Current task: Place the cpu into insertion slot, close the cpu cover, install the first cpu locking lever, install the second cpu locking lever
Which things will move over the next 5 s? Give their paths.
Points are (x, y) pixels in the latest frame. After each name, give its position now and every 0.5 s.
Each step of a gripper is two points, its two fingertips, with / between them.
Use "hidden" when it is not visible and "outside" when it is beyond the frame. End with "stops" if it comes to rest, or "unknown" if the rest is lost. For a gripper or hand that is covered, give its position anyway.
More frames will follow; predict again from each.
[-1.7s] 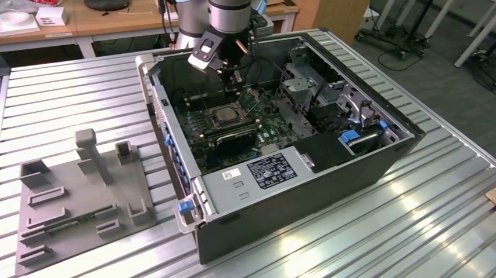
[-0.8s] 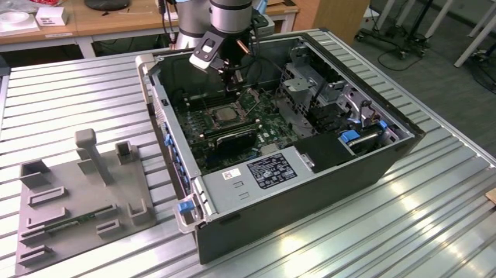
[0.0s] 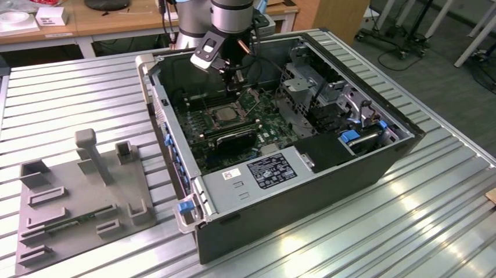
gripper: (231, 99)/(231, 99) (232, 99)/(232, 99) (232, 99)/(232, 99) (232, 98)/(232, 98) (232, 96)/(232, 96) (232, 96)/(232, 96) (235, 95)/(235, 95) (239, 94)/(239, 94) (243, 93)/(243, 93) (247, 92)/(247, 92) (250, 91)/(250, 91)

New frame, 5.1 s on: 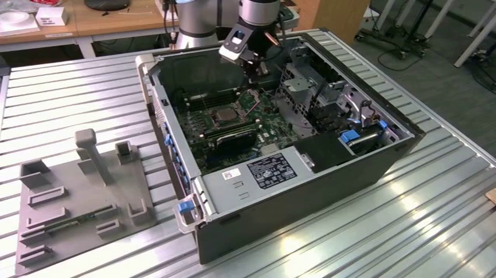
gripper: (251, 91)/(251, 91) (255, 90)/(255, 90) (259, 89)/(259, 89) (261, 88)/(261, 88) (261, 88)/(261, 88) (263, 88)/(263, 88) (264, 90)/(264, 90) (264, 93)/(264, 93) stops

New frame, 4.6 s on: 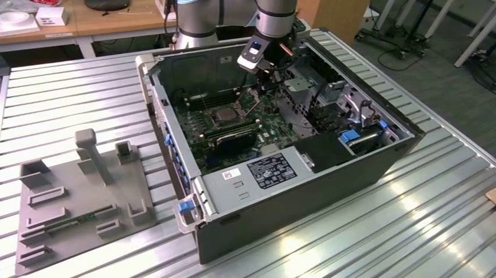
metal CPU socket cover: (247, 102) (247, 102) (247, 102) (247, 102) (245, 102) (242, 102) (240, 102) (237, 104) (234, 107) (231, 110) (227, 113)
gripper: (263, 96)/(263, 96) (263, 97)/(263, 96) (262, 97)/(262, 97) (262, 97)/(262, 97) (259, 98)/(259, 98) (254, 99)/(254, 99) (248, 101)/(248, 101) (243, 103)/(243, 102) stops

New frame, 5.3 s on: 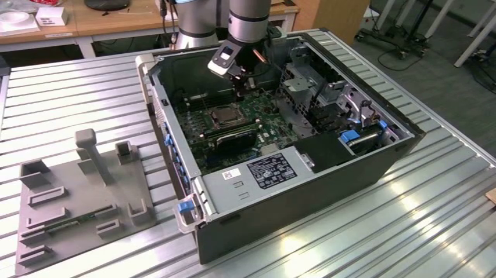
gripper: (240, 104)/(240, 104) (236, 105)/(236, 105) (232, 107)/(232, 107) (230, 107)/(230, 107) stops

